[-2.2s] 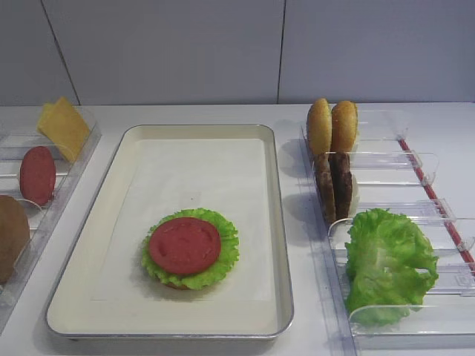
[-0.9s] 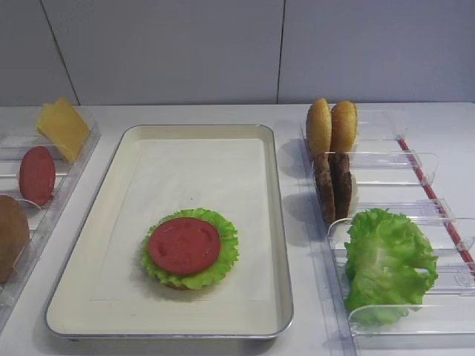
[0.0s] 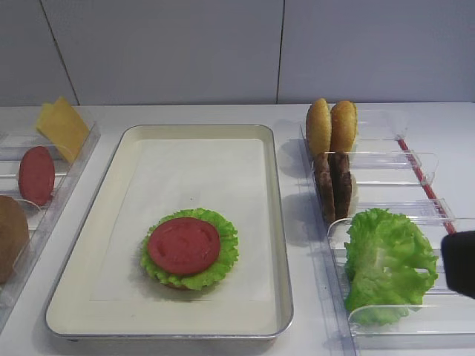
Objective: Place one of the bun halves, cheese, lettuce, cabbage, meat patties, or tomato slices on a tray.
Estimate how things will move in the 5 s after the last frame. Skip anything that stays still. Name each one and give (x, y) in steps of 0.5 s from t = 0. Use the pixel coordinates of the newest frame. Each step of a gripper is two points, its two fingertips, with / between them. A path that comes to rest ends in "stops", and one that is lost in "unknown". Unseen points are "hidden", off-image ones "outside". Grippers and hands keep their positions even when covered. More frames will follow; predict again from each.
brown meat patty: (325, 188) (325, 188) (325, 188) (325, 188) (325, 188) (325, 188) (325, 188) (325, 188) (325, 188) (329, 188) (327, 167)
robot's right gripper: (466, 248)/outside (407, 182)/(429, 140) (313, 160)/(350, 132) (271, 159)/(326, 141) (275, 164)/(321, 156) (284, 165)/(328, 157) (286, 172)/(324, 164) (294, 175)/(324, 169) (312, 170)/(329, 166) (318, 170)/(328, 167) (320, 145)/(331, 143)

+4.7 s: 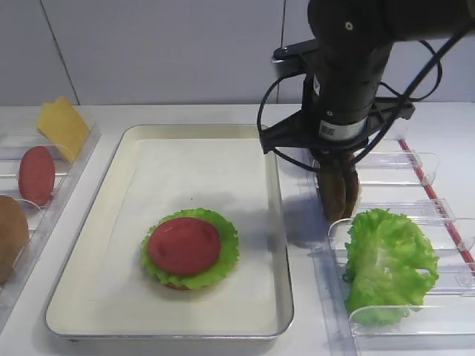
brown meat patty: (331, 185) (324, 152) (301, 151) (249, 153) (196, 156) (167, 168) (164, 198) (170, 219) (178, 229) (184, 236) (187, 239)
robot's right gripper: (322, 167)/(332, 164) (314, 128)/(325, 125) (290, 119)/(303, 117) (212, 139)/(225, 138) (178, 161)/(190, 162) (166, 124)/(174, 131) (173, 165)/(178, 174) (178, 192)/(183, 200) (187, 205)/(192, 211) (181, 199)/(198, 217) (178, 198)/(202, 221)

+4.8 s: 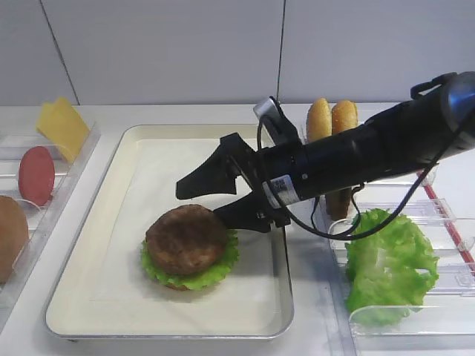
robot's right gripper: (178, 196)/(201, 220) (182, 203)/(208, 219) (189, 186)/(218, 195) (238, 139)/(270, 137) (293, 78)/(331, 71) (379, 100)/(424, 86) outside outside outside outside outside

